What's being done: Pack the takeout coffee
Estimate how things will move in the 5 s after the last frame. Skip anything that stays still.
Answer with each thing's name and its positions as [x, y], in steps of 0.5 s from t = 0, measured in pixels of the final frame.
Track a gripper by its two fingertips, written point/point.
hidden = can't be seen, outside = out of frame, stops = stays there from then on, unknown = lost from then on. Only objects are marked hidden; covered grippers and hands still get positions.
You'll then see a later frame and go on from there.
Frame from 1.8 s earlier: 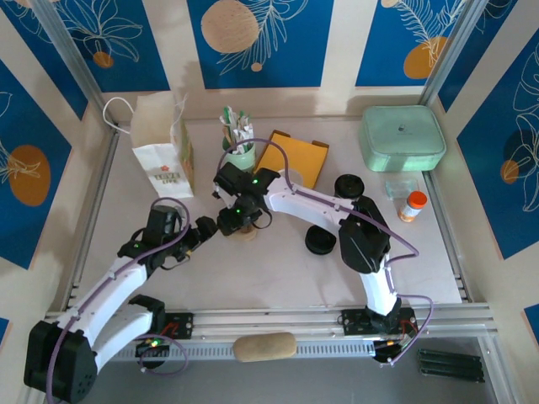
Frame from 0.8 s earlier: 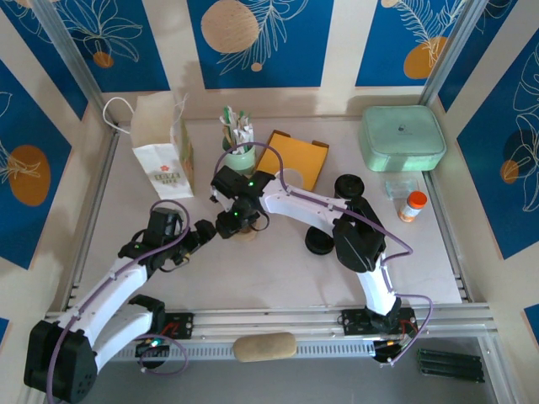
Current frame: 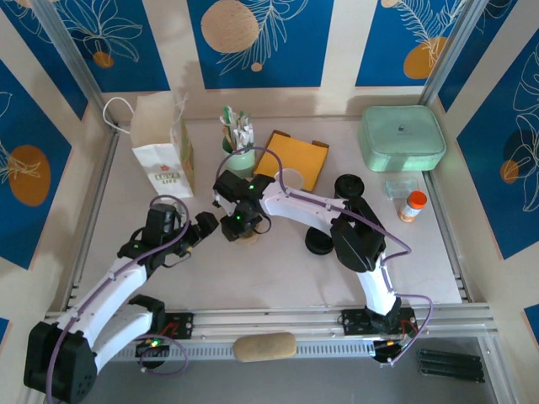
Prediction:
open paper coffee cup: [288, 189] [302, 194] stops
robot's left gripper: [196, 240]/[216, 223] [199, 235]/[217, 219] [200, 234]/[218, 218] [212, 225]/[221, 209] [217, 222]/[221, 210] [218, 224]/[221, 212] [214, 224]/[223, 210] [219, 219]/[234, 207] [226, 222]/[241, 211] [238, 235]/[253, 227] [234, 233]/[250, 224]
robot's right gripper: [232, 237]/[238, 233] [234, 235]/[238, 233] [230, 234]/[233, 231] [227, 231]/[230, 228] [227, 233]/[231, 230] [227, 232]/[230, 229] [243, 231]/[262, 224] [253, 228]/[276, 226] [249, 222]/[271, 221] [250, 214]/[271, 213] [246, 209]/[266, 207]

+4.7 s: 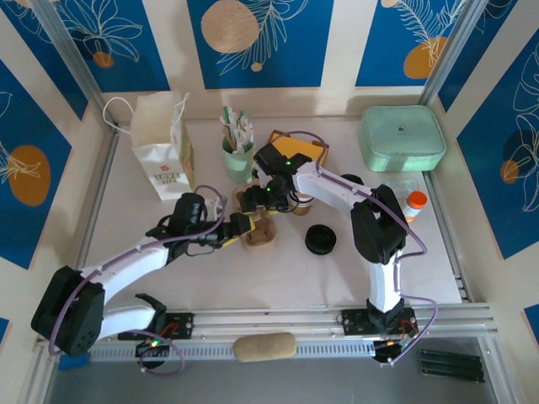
robot's left gripper: [238, 236]/[253, 227] [226, 233]/[243, 223] [205, 232]/[224, 217] [209, 235]/[227, 219] [209, 234]/[227, 219] [208, 235]/[226, 219] [203, 236]/[220, 219] stops
robot's right gripper: [247, 212]/[268, 211] [246, 212]/[263, 209] [251, 244]/[261, 237] [254, 244]/[264, 236] [246, 245]/[255, 236] [243, 243]/[251, 235] stops

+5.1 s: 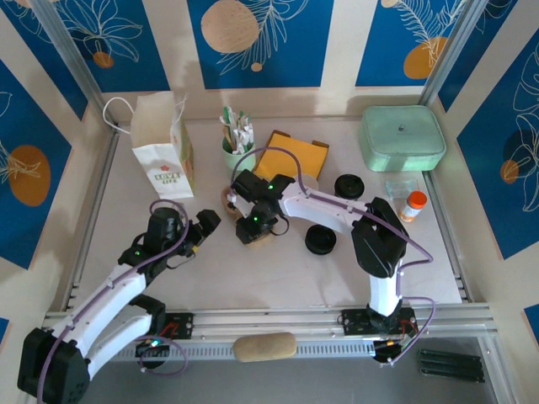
brown pulp cup carrier: [248, 215] [248, 215] [248, 215] [248, 215] [248, 215] [249, 214] [252, 214] [255, 213] [258, 212] stops
robot's left gripper: [201, 238]/[218, 219] [202, 236]/[218, 218] [202, 237]/[218, 218] [203, 236]/[219, 218] [203, 236]/[219, 218] [204, 237]/[220, 219] [218, 226]/[232, 210] [233, 228]/[247, 212] [233, 228]/[247, 212] [231, 226]/[246, 210] [227, 226]/[243, 210]
robot's right gripper: [246, 239]/[253, 234] [263, 216]/[272, 211] [267, 218]/[276, 214] [268, 221]/[273, 219] [268, 219]/[272, 217] [269, 218]/[273, 216] [272, 214]/[276, 213] [271, 216]/[275, 215] [276, 221]/[282, 220] [272, 229]/[283, 225] [267, 229]/[280, 223]

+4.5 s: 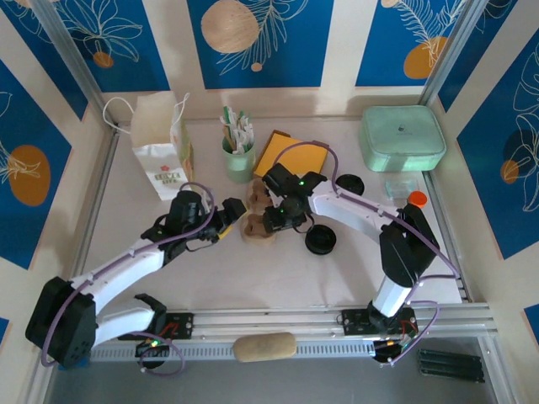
robot's left gripper: [231, 226]/[246, 210] [227, 226]/[243, 210] [215, 224]/[231, 207] stops
robot's right gripper: [272, 229]/[283, 225] [267, 229]/[280, 223] [254, 236]/[266, 227] [251, 240]/[262, 232] [250, 242]/[260, 235] [251, 241]/[261, 233] [251, 241]/[261, 234] [253, 238]/[258, 235] [252, 234]/[255, 232] [249, 237]/[257, 230] [248, 238]/[256, 231]

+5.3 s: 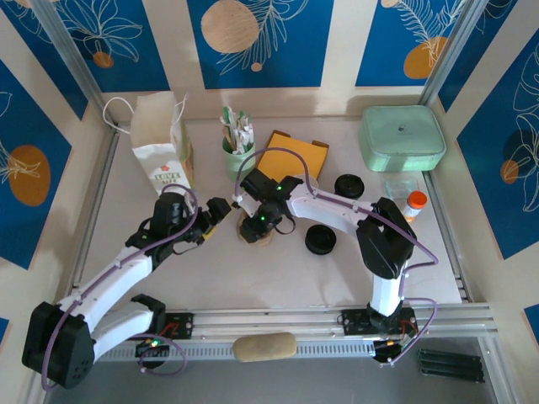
robot's left gripper: [215, 226]/[230, 208] [215, 226]/[230, 208] [205, 228]/[219, 209] [205, 229]/[219, 209] [205, 228]/[219, 208] [206, 229]/[219, 209] [209, 228]/[222, 209] stops

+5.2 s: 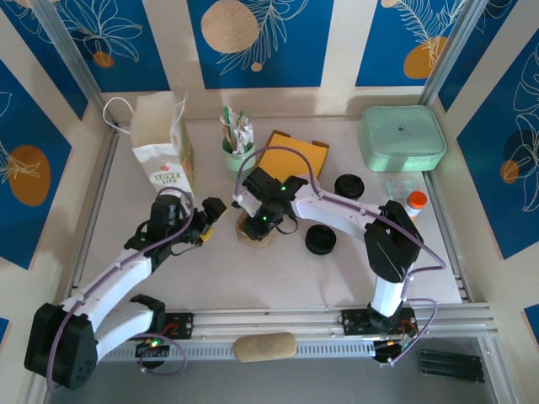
brown pulp cup carrier: [259, 214] [259, 214] [259, 214] [259, 215] [259, 215] [260, 214] [261, 214] [262, 213] [258, 209] [253, 208] [251, 207]
robot's left gripper: [213, 228]/[226, 208] [221, 221]/[232, 204] [229, 217]/[236, 205] [232, 219]/[239, 209] [234, 219]/[239, 211] [237, 217]/[240, 213] [239, 216]/[239, 216] [240, 215]/[240, 215] [236, 212]/[236, 211] [232, 211]/[232, 211] [229, 214]/[229, 214]
robot's right gripper: [251, 235]/[252, 233] [250, 232]/[252, 230] [250, 231]/[251, 230] [250, 231]/[251, 230] [250, 231]/[251, 230] [250, 231]/[251, 229] [249, 231]/[253, 228] [259, 209]/[273, 205] [268, 217]/[284, 218] [263, 210]/[278, 214] [263, 209]/[277, 216]

